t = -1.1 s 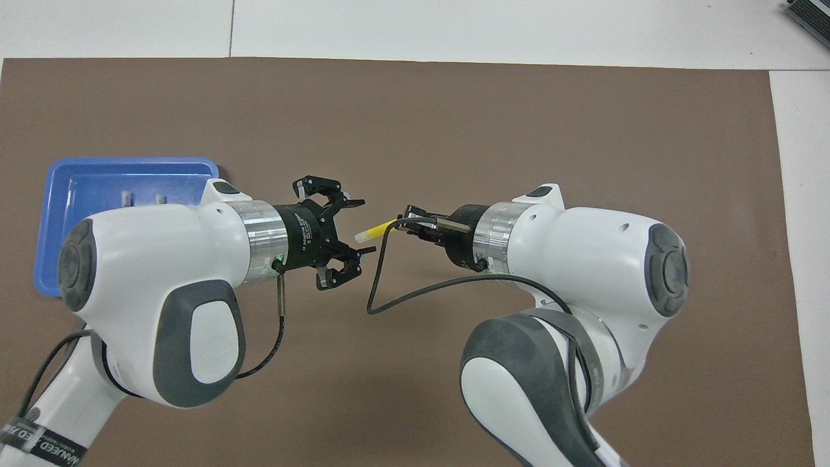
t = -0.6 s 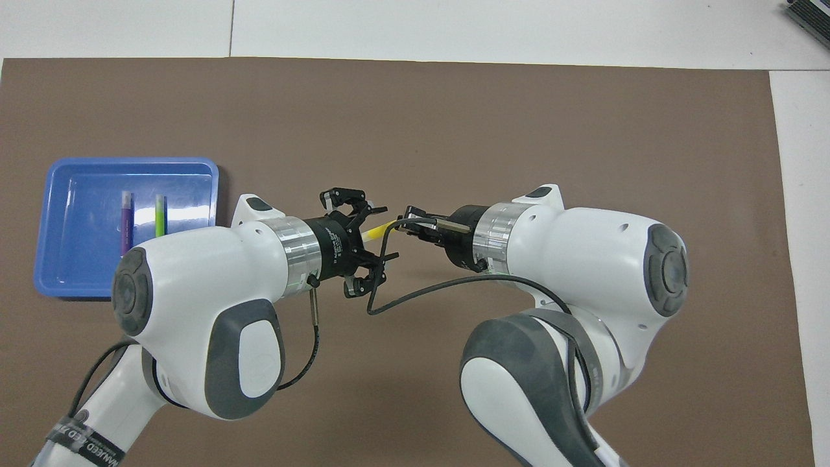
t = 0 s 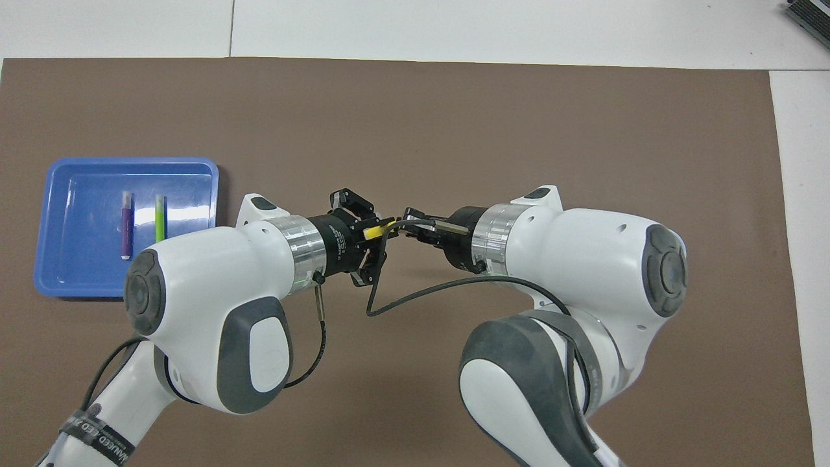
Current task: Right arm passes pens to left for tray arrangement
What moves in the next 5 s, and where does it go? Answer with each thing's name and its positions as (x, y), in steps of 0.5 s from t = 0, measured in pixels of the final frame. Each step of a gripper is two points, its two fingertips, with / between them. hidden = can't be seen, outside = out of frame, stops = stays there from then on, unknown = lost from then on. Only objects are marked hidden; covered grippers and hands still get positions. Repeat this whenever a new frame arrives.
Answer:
yellow pen: (388, 228) (388, 228) (386, 229) (331, 244) (235, 246) (142, 246) (87, 243) (78, 234) (82, 232) (91, 232) (90, 231)
robot's left gripper: (389, 219)/(392, 230) (389, 219)/(392, 230) (388, 219)/(391, 229) (345, 237)/(343, 247) (245, 245)/(238, 253) (145, 249)/(136, 252) (90, 245)/(80, 246) (80, 237)/(71, 237) (85, 236)/(76, 236) (95, 235)/(87, 235) (109, 229)/(72, 230)
robot's right gripper: (409, 230)/(400, 226) (409, 230)/(400, 226) (430, 237)/(392, 223) (523, 243)/(470, 240) (623, 237)/(570, 237) (672, 229)/(613, 236) (685, 214)/(626, 220) (684, 225)/(624, 231) (683, 225)/(624, 231) (726, 223)/(656, 230) (753, 221)/(684, 223)

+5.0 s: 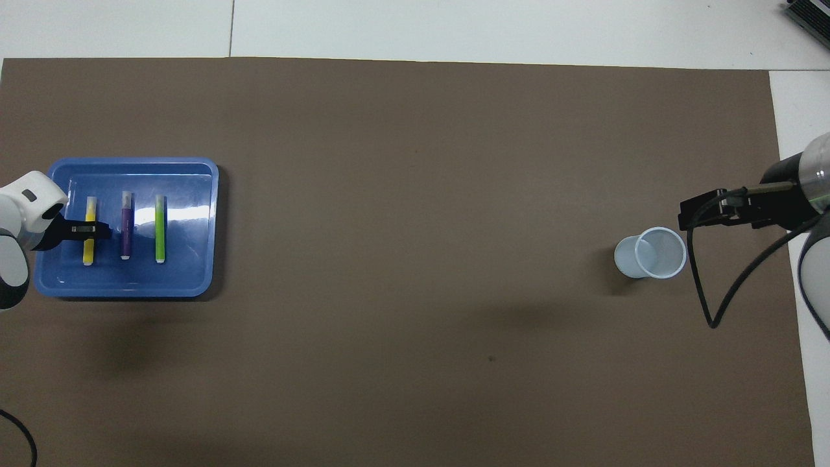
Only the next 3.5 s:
robot's left gripper: (110, 229)/(70, 229) (92, 204)/(42, 204) (81, 172)/(23, 177) (112, 160)/(48, 166) (87, 179)/(13, 185) (100, 210)/(25, 214) (88, 225)/(11, 231) (91, 222)/(15, 228)

